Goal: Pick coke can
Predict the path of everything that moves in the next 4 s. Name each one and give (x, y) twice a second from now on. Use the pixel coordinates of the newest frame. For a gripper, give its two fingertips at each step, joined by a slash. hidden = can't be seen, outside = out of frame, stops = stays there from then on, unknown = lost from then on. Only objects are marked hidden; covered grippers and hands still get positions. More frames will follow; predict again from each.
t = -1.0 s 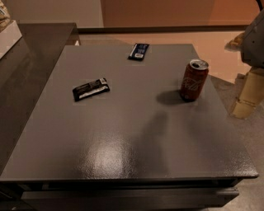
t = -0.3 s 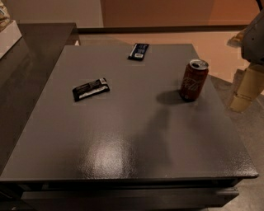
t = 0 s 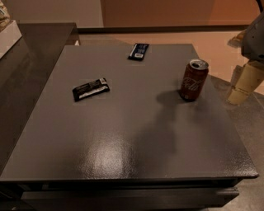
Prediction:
red Coke can: (194, 80) (194, 80) (194, 80) (194, 80) (194, 80) (194, 78) (193, 70) (192, 63) (192, 52)
robot gripper: (228, 102)/(229, 44) (220, 95)/(224, 45) (209, 96)/(217, 49) (201, 99)/(209, 57) (194, 93)/(202, 63) (190, 84)/(197, 65) (190, 75)/(197, 56) (189, 66)/(196, 48) (189, 55)/(197, 35)

